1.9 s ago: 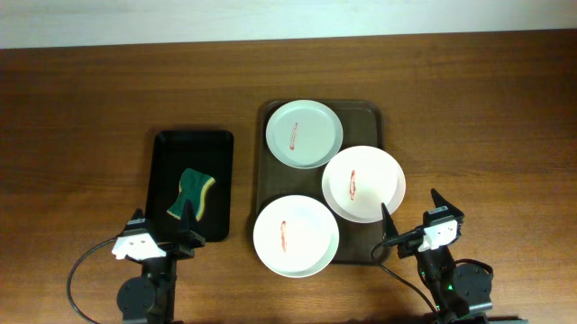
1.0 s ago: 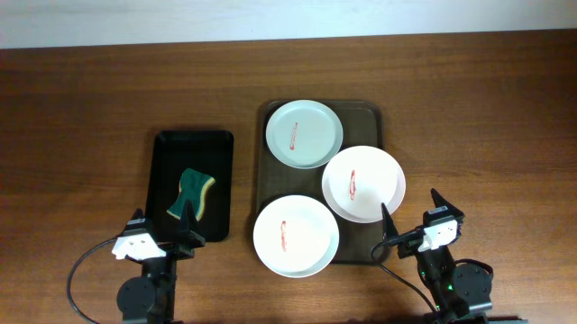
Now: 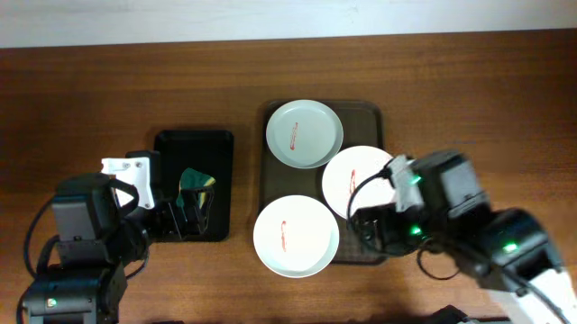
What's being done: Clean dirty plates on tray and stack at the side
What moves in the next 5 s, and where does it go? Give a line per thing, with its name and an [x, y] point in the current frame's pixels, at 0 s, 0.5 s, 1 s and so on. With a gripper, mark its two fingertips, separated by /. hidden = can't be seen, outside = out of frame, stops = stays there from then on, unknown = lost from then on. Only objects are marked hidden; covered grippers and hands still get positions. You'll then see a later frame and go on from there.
white plate: [296, 236] [295, 237] [293, 242] [290, 247] [290, 247] [290, 247] [290, 247] [290, 247] [290, 247] [290, 247] [290, 242]
pale blue plate: [304, 134] [304, 135] [301, 138] [289, 142] stops
green and yellow sponge: [191, 195] [191, 195] [191, 195] [191, 195] [191, 195] [191, 195] [191, 195] [192, 197] [198, 194] [202, 184] [211, 177]
large brown tray: [322, 182] [321, 183] [319, 187] [312, 189] stops
robot's left gripper: [163, 193]/[210, 190] [162, 208]/[209, 204] [161, 208]/[209, 204] [157, 209]/[206, 207] [225, 196]/[236, 197] [232, 197]/[232, 197] [233, 196]/[233, 196] [189, 177]/[228, 172] [194, 200]/[194, 200] [204, 202]/[204, 202] [198, 192]/[199, 192]
robot's right gripper: [348, 226]/[393, 218] [358, 254]/[385, 261] [382, 264]/[384, 265] [374, 247]/[389, 253] [374, 228]/[390, 231] [374, 231]/[390, 234] [374, 231]/[390, 234] [369, 236]/[385, 236] [368, 238]/[384, 238] [368, 239]/[384, 238] [328, 248]/[341, 246]

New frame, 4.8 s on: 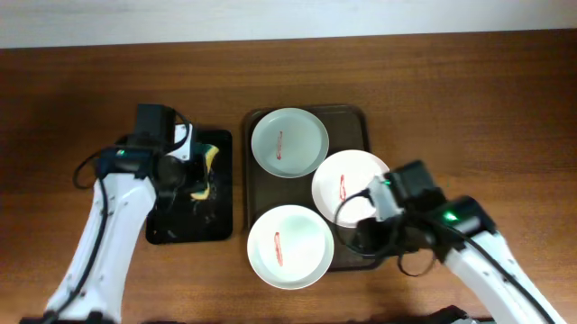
white plate: [290, 247] [290, 234] [290, 222] [291, 210] [290, 201] [269, 188] [280, 194] [281, 194] [283, 191] [287, 181] [288, 168]
pale pink plate: [353, 189] [358, 184] [362, 178] [368, 172] [370, 168] [347, 168] [357, 167] stops
pale blue plate: [289, 142] [290, 140] [290, 137] [291, 134] [288, 125] [272, 115] [276, 119] stops
green and yellow sponge: [202, 172] [226, 185] [250, 198] [275, 205] [290, 187] [247, 177] [208, 166] [199, 192] [201, 198] stops
large brown tray: [312, 189] [312, 189] [312, 189] [312, 189] [308, 189] [294, 190] [304, 193] stops
robot's left gripper: [200, 180]/[200, 179] [211, 196]/[211, 196] [295, 233]/[295, 233] [277, 201]/[278, 201] [275, 198]/[275, 198] [243, 174]/[243, 174] [208, 177]/[208, 177] [184, 202]/[217, 192] [175, 182]/[219, 171] stops
robot's right gripper: [353, 244]/[368, 242] [331, 217]/[332, 217] [334, 212]/[334, 212] [334, 212]/[334, 212] [334, 213]/[334, 213] [339, 227]/[340, 227] [371, 242]/[375, 243] [321, 199]/[333, 197] [316, 199]/[319, 199] [336, 174]/[336, 174] [326, 159]/[327, 159]

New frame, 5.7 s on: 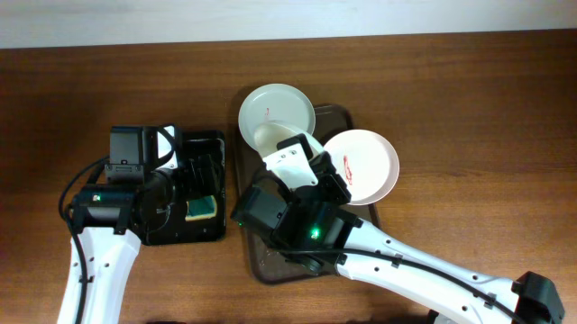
white plate: [290, 151] [396, 118] [470, 177] stops
pale pink plate: [358, 167] [358, 167] [358, 167] [357, 167] [374, 171] [379, 173] [381, 176] [391, 192] stops
pale blue plate: [277, 120] [277, 120] [277, 120] [277, 120] [307, 106] [315, 107] [319, 109] [337, 117] stops
large brown tray: [306, 193] [306, 193] [306, 193] [305, 193] [315, 179] [320, 181] [324, 183] [333, 195] stops
robot's right gripper: [326, 155]/[326, 155] [439, 140]/[439, 140] [489, 179]/[499, 192] [373, 236]/[386, 238] [374, 256]/[374, 256] [336, 244]/[347, 241] [314, 269]/[317, 265] [340, 232]/[350, 233] [382, 269]/[391, 274] [373, 256]/[387, 263] [379, 261]/[380, 261]

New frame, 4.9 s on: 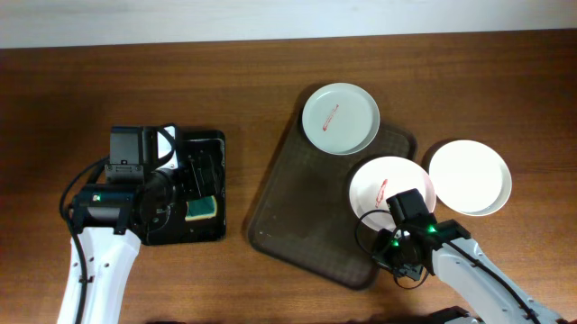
pale pink plate: [392, 195] [390, 180] [373, 177] [360, 175] [360, 177] [350, 193] [317, 216] [306, 221] stops
pale blue plate: [341, 119] [334, 110] [305, 118] [281, 125] stops
green and yellow sponge: [201, 198] [201, 198] [201, 198] [201, 198] [201, 198] [201, 198] [201, 198] [200, 199] [200, 201] [245, 208] [298, 214]
large brown tray: [333, 197] [332, 184] [318, 190] [307, 195] stops
robot's left gripper: [176, 182]/[219, 172] [176, 182]/[219, 172] [176, 182]/[219, 172] [176, 182]/[219, 172] [181, 191]/[224, 180] [170, 201]/[216, 189] [163, 200]/[206, 189] [198, 203]/[198, 203] [195, 194]/[195, 194] [219, 168]/[219, 168] [309, 215]/[309, 215]
robot's right gripper: [378, 261]/[380, 262] [385, 246]/[386, 246] [382, 237]/[382, 237] [369, 246]/[384, 246] [391, 176]/[415, 184] [394, 204]/[394, 205] [349, 192]/[366, 192] [356, 210]/[375, 210] [352, 216]/[371, 216] [339, 216]/[348, 215] [343, 216]/[344, 216]

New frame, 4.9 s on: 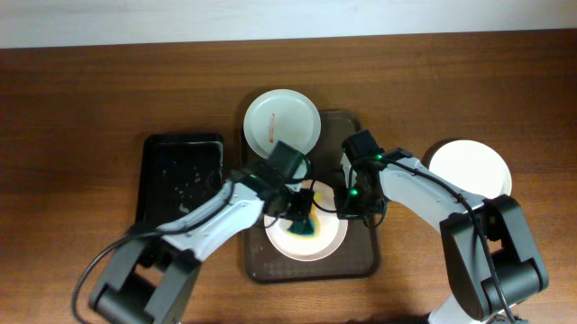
pale pink plate: [306, 221] [302, 217] [307, 211] [301, 218] [309, 216] [321, 199] [315, 183] [318, 178] [366, 156] [379, 150] [355, 160]
green and yellow sponge: [305, 214] [284, 212] [298, 206] [258, 208] [184, 189] [187, 207] stops
robot's left gripper: [305, 208]/[305, 208] [266, 206]/[266, 206] [314, 203]/[314, 203] [267, 209]/[267, 209] [179, 195]/[186, 194] [158, 176]/[203, 167] stops
robot's right gripper: [343, 216]/[343, 216] [336, 216]/[336, 216] [348, 215]/[348, 215] [339, 217]/[339, 217] [345, 221]/[346, 221] [364, 186]/[364, 186] [360, 178]/[360, 178] [366, 173]/[367, 173] [328, 197]/[328, 197] [398, 149]/[398, 149] [355, 163]/[355, 163]

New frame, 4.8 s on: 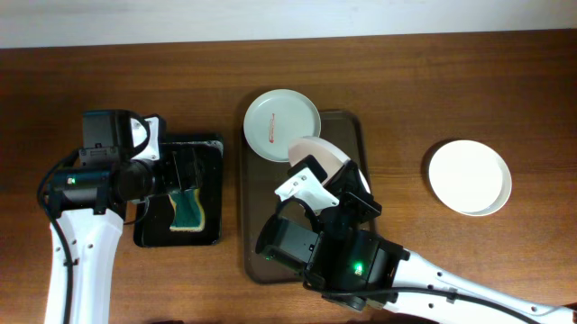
pale pink plate: [330, 170] [392, 146] [471, 176] stops
pale blue plate: [281, 125] [281, 125] [281, 125] [281, 125] [311, 142] [346, 182] [320, 219] [310, 234] stops
green and yellow sponge: [187, 207] [187, 207] [187, 207] [187, 207] [187, 207] [188, 207] [192, 208] [196, 209] [201, 210] [205, 211] [202, 205]
small black tray: [180, 190] [180, 190] [180, 190] [180, 190] [180, 190] [180, 190] [180, 190] [182, 191] [185, 193] [187, 195] [187, 200]
robot's left gripper: [158, 177]/[203, 167] [158, 177]/[203, 167] [158, 176]/[203, 167] [187, 175]/[230, 173] [190, 175]/[234, 175] [179, 186]/[226, 186] [171, 209]/[202, 203] [186, 199]/[204, 196] [217, 170]/[217, 170] [185, 202]/[209, 200] [204, 182]/[204, 182]
robot's right gripper: [353, 164]/[353, 164] [439, 157]/[439, 157] [502, 173]/[512, 185] [336, 143]/[351, 138] [320, 126]/[320, 126] [365, 206]/[365, 206] [354, 198]/[369, 193] [356, 202]/[370, 197] [352, 217]/[364, 216] [348, 220]/[360, 218] [345, 221]/[358, 220]

